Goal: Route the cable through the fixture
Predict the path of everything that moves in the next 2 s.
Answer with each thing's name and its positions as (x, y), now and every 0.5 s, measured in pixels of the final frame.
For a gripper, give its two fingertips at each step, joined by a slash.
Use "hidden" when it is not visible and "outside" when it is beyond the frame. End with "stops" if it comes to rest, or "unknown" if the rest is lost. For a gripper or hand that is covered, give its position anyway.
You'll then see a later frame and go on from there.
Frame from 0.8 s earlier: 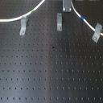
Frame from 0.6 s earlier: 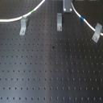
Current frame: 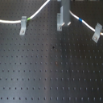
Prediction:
robot gripper: outside (56, 4)/(57, 2) (54, 4)/(56, 2) (54, 4)/(55, 2) (51, 7)/(52, 5)

